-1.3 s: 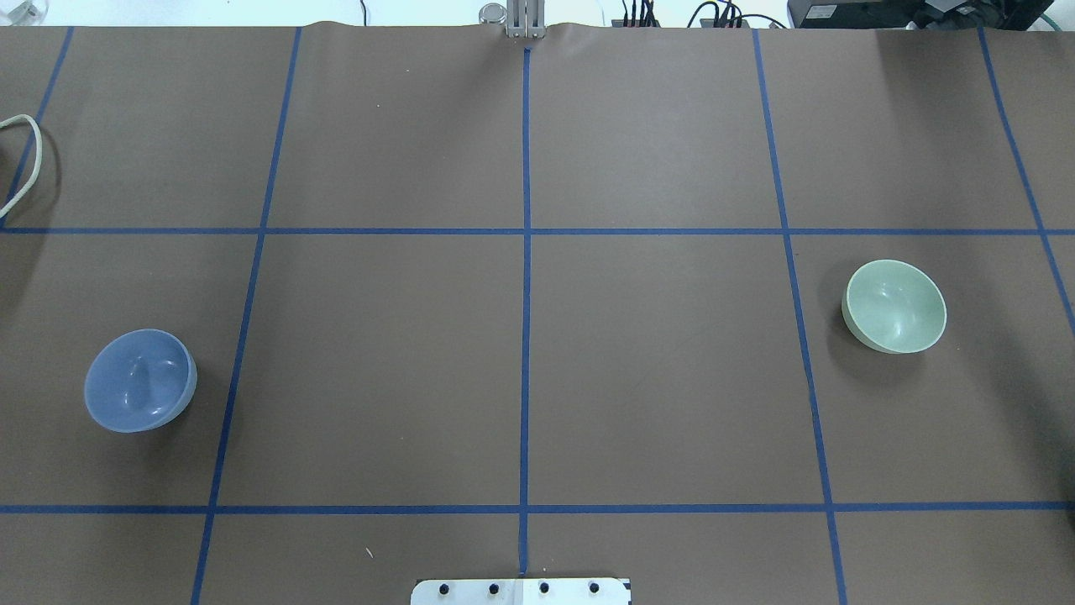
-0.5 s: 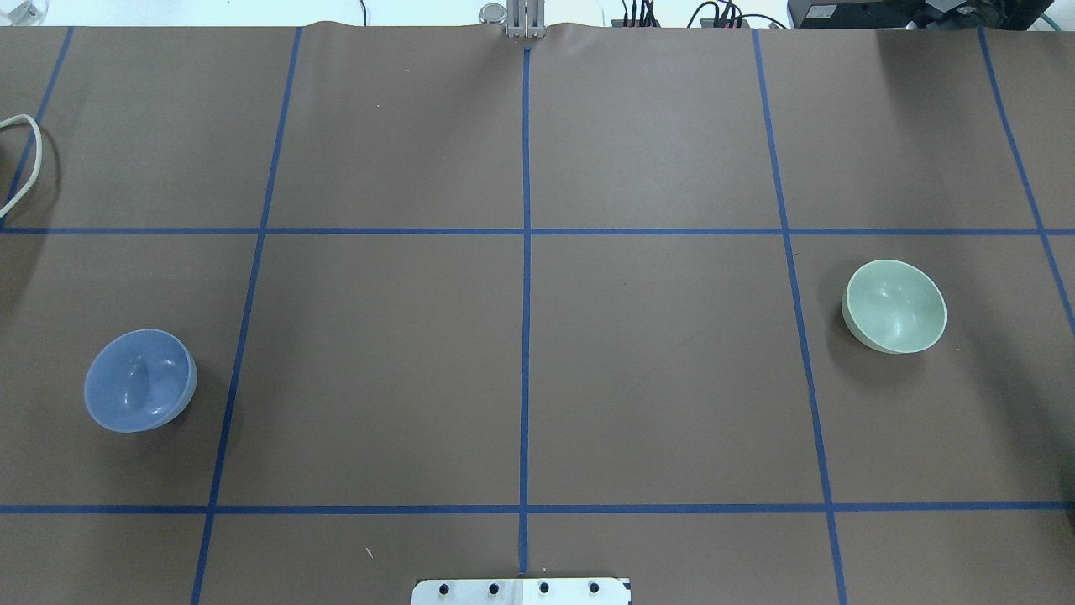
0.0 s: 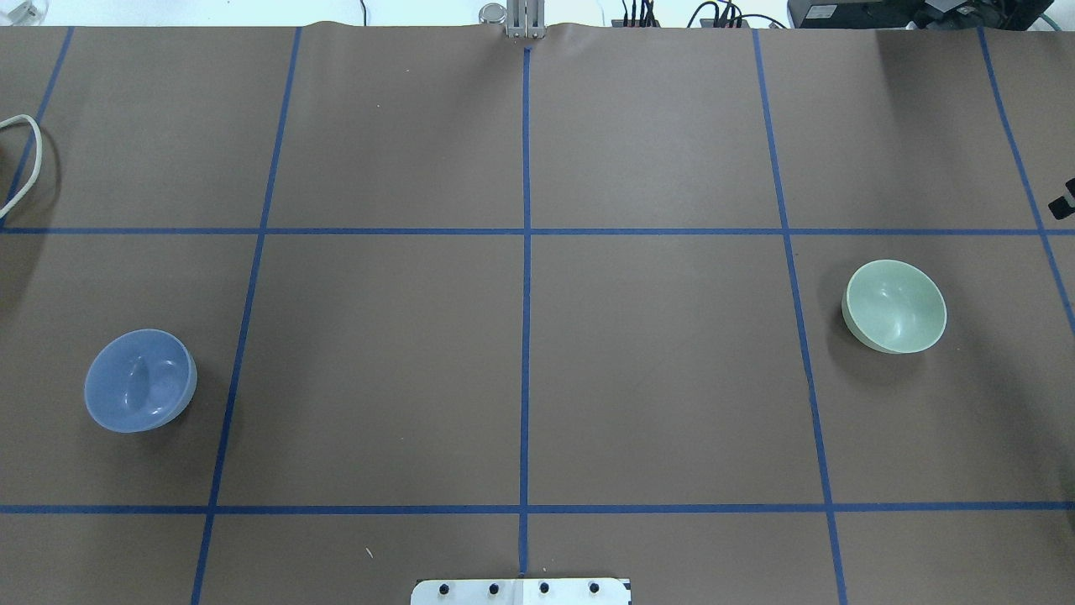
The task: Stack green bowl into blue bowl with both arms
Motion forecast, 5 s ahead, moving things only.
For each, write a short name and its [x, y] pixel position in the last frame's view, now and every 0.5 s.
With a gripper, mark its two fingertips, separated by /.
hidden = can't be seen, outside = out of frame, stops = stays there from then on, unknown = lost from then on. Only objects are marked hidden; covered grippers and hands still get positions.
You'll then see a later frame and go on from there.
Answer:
robot's left gripper: outside outside/[55, 312] [39, 348]/[99, 346] [43, 359]/[102, 359] [50, 363]/[105, 364] [64, 369]/[108, 370] [76, 375]/[109, 376] [91, 376]/[101, 377] [96, 378]/[100, 378] [100, 377]/[103, 377] [106, 373]/[109, 374]
robot's right gripper: [1058, 213]/outside [1026, 228]/outside [979, 273]/[1029, 262] [961, 302]/[1009, 289] [954, 312]/[1000, 299] [947, 316]/[992, 302] [932, 317]/[975, 303] [926, 312]/[951, 304] [925, 309]/[943, 303] [921, 302]/[931, 298] [923, 298]/[925, 298]

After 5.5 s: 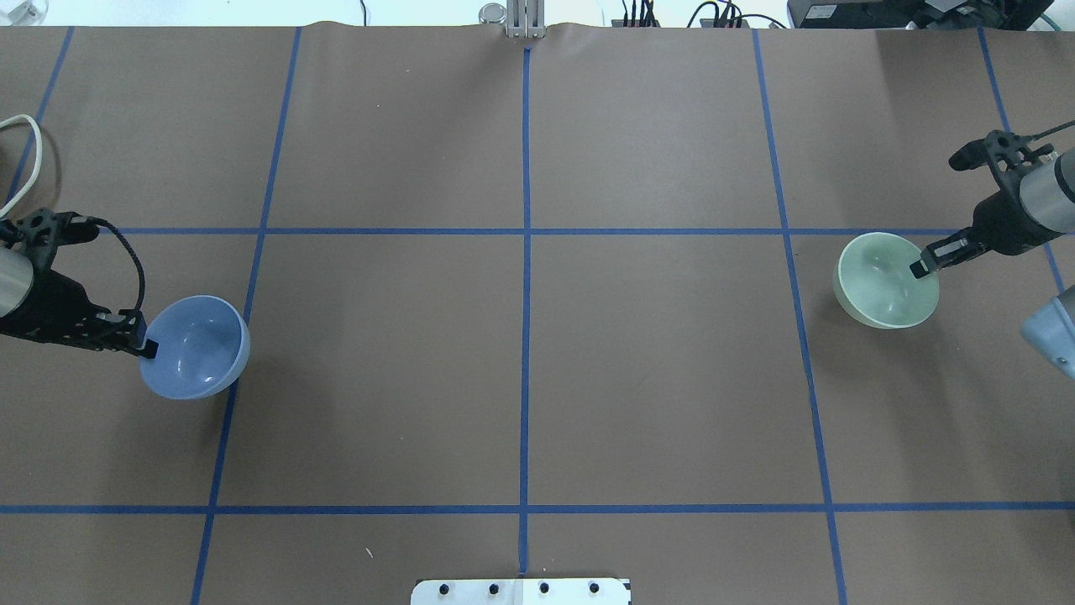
blue bowl: [195, 348] [242, 318] [362, 289] [464, 272] [507, 279] [521, 272] stops
green bowl: [885, 281] [874, 257] [787, 230] [705, 210] [651, 205] [620, 210] [608, 217] [586, 218] [558, 215] [528, 236] [524, 247]
robot's left gripper: [151, 351]/[153, 351] [245, 300]/[248, 299] [348, 284]/[351, 283] [412, 283]/[415, 282] [459, 290]/[462, 289] [474, 282]/[477, 281] [476, 280]/[482, 279] [450, 265]/[489, 257] [398, 235]/[445, 226] [369, 222]/[417, 213] [359, 224]/[407, 214]
robot's right gripper: [915, 272]/[916, 272] [886, 231]/[889, 230] [822, 206]/[825, 206] [742, 212]/[744, 212] [696, 206]/[699, 206] [665, 215]/[668, 215] [659, 221]/[662, 221] [622, 226]/[625, 226] [600, 220]/[603, 220] [573, 239]/[576, 239] [570, 250]/[573, 250]

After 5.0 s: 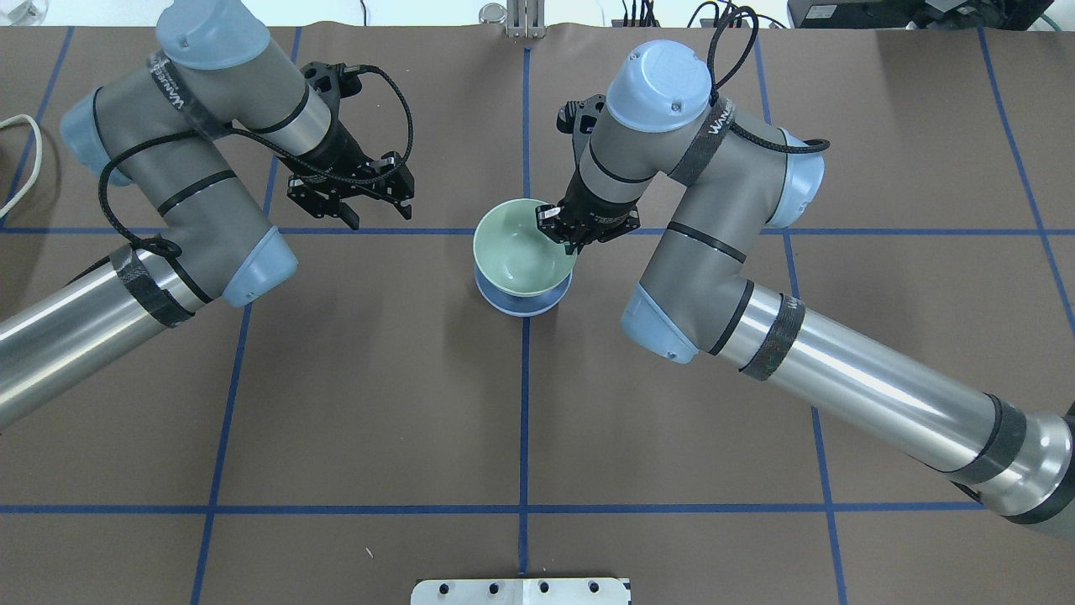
robot's left gripper: [359, 223]/[407, 214] [357, 225]/[405, 215] [354, 226]/[402, 217] [353, 228]/[400, 219] [352, 228]/[400, 219] [352, 228]/[399, 219] [352, 228]/[399, 219] [352, 228]/[399, 219] [352, 228]/[400, 219] [305, 196]/[356, 186] [103, 150]/[167, 153]
robot's right gripper: [570, 250]/[573, 250] [570, 251]/[572, 251] [568, 254]/[571, 254] [569, 257]/[572, 257] [566, 263]/[569, 263] [568, 265]/[570, 265] [568, 263]/[570, 263] [563, 262]/[573, 262] [544, 252]/[596, 251] [594, 185]/[659, 189] [761, 137]/[824, 137]

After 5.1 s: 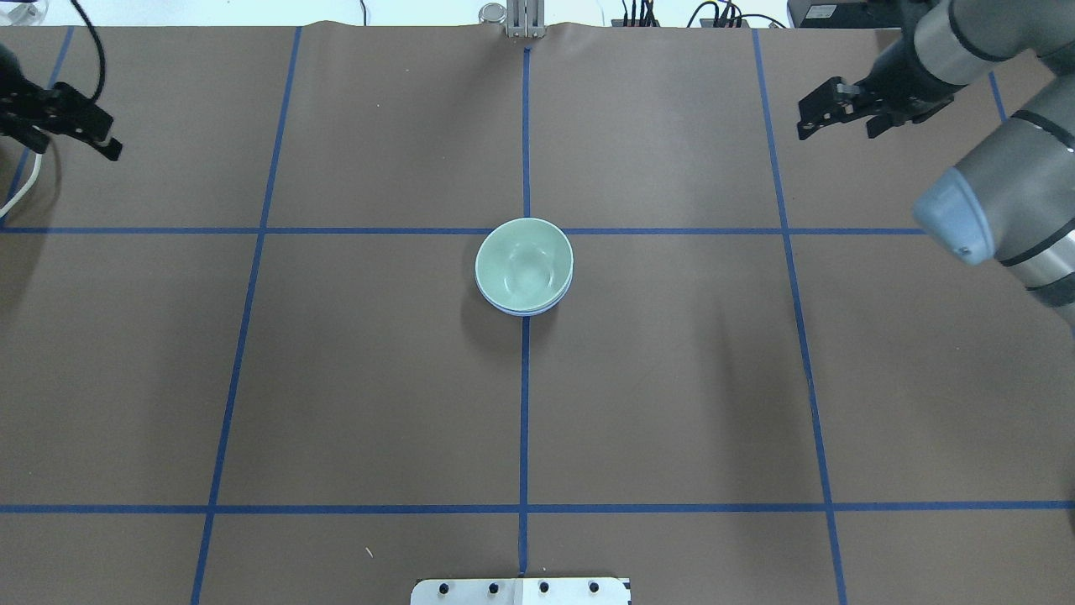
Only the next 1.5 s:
robot's left gripper: [55, 147]/[123, 154] outside outside outside
robot's right gripper: [799, 135]/[863, 133] [983, 170]/[1051, 160] outside outside

